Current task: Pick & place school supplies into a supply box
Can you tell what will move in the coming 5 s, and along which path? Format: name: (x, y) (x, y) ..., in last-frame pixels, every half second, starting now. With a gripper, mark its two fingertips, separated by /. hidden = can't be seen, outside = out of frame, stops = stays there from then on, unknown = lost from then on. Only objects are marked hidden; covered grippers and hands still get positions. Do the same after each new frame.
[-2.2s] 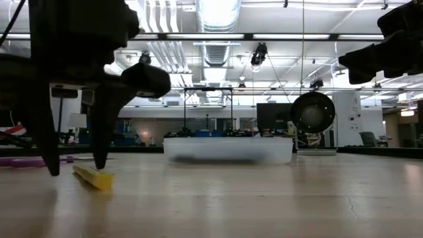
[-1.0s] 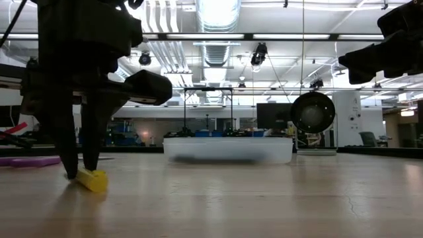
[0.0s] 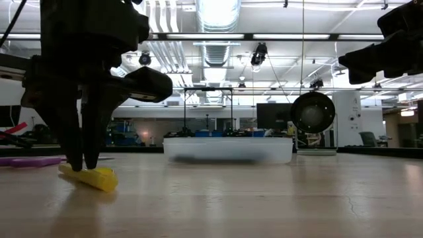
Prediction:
yellow utility knife: (89, 177) (91, 176) (109, 167) (137, 153) (166, 139) (175, 148) (180, 162) stops
robot's left gripper: (89, 169)/(85, 170) (102, 176)/(82, 178) (95, 179)/(91, 179) (104, 174)/(100, 175) (167, 142)/(165, 143) (203, 111)/(203, 111) (209, 109)/(209, 109) (197, 121)/(192, 126) (190, 137)/(178, 142) (175, 146)/(166, 149) (153, 154)/(143, 156)

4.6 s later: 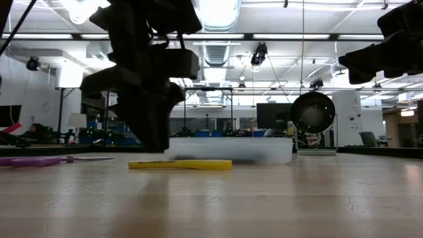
yellow utility knife: (180, 165) (180, 165) (182, 165) (182, 165) (183, 163) (195, 155) (209, 141) (221, 128) (223, 118) (223, 128) (222, 141)
robot's left gripper: (167, 148)/(158, 151) (152, 157)/(142, 160) (154, 166)/(144, 169) (149, 168)/(142, 170) (146, 168)/(145, 168) (156, 159)/(155, 160) (179, 146)/(179, 147) (189, 135)/(189, 136) (194, 124)/(194, 125) (193, 120)/(193, 121) (191, 121)/(190, 125)

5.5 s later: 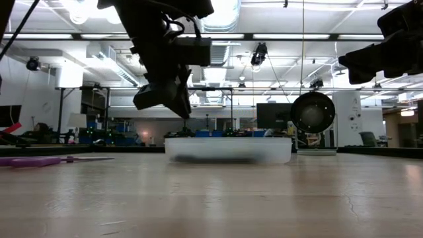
robot's left gripper: (190, 113)/(188, 117) (168, 114)/(168, 117) (144, 121)/(144, 124) (122, 124)/(121, 127) (97, 127)/(95, 129) (56, 120)/(51, 122) (31, 131)/(24, 133) (22, 139)/(14, 140) (28, 148)/(21, 151) (25, 155)/(17, 156) (23, 164)/(15, 167)

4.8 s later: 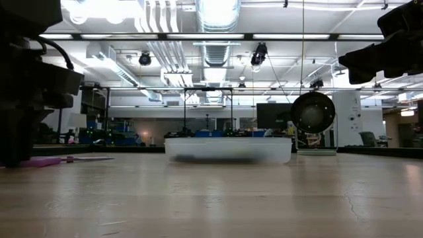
purple-handled scissors: (48, 161) (48, 161) (49, 161) (59, 151) (86, 138) (114, 129) (144, 126) (172, 124) (194, 124) (210, 130) (221, 128)
robot's left gripper: (22, 162)/(14, 164) (23, 166)/(15, 169) (18, 168)/(18, 168) (37, 154)/(37, 154) (64, 141)/(64, 141) (79, 132)/(79, 132) (95, 129)/(95, 129) (132, 125)/(132, 125) (146, 127)/(146, 127) (160, 134)/(160, 134) (172, 131)/(172, 131)

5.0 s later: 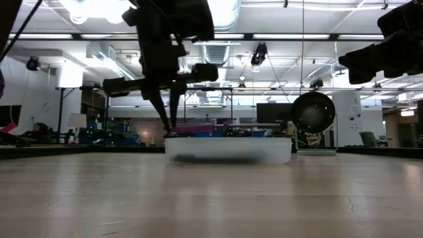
purple-handled scissors: (221, 128) (228, 130) (225, 132) (227, 133) (229, 137) (231, 143) (231, 143) (231, 145) stops
robot's left gripper: (172, 131)/(172, 131) (184, 129)/(184, 129) (176, 133)/(176, 133) (176, 133)/(176, 133) (182, 134)/(182, 134) (191, 136)/(188, 137) (190, 136)/(188, 137) (192, 136)/(186, 137) (196, 135)/(183, 138) (195, 133)/(184, 135) (194, 130)/(184, 133)

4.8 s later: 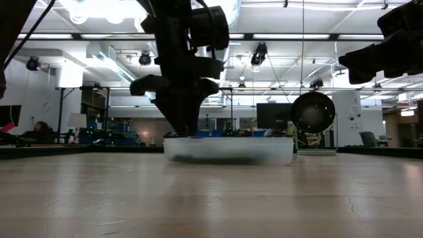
yellow utility knife: (221, 155) (221, 155) (221, 155) (221, 155) (221, 155) (221, 155) (221, 155) (216, 156) (209, 156) stops
purple-handled scissors: (231, 147) (231, 147) (231, 147) (231, 147) (231, 147) (231, 147) (231, 147) (225, 148) (218, 149) stops
translucent plastic supply box: (228, 151) (228, 151) (228, 151) (228, 151) (228, 151) (228, 151) (228, 151) (223, 151) (217, 151) stops
robot's left gripper: (194, 133)/(184, 136) (201, 128)/(191, 133) (207, 116)/(202, 120) (204, 121)/(199, 124) (214, 132)/(210, 135) (217, 140)/(212, 142) (213, 144)/(209, 146) (211, 146)/(209, 147) (210, 146)/(210, 146) (212, 145)/(212, 145) (215, 144)/(215, 144)

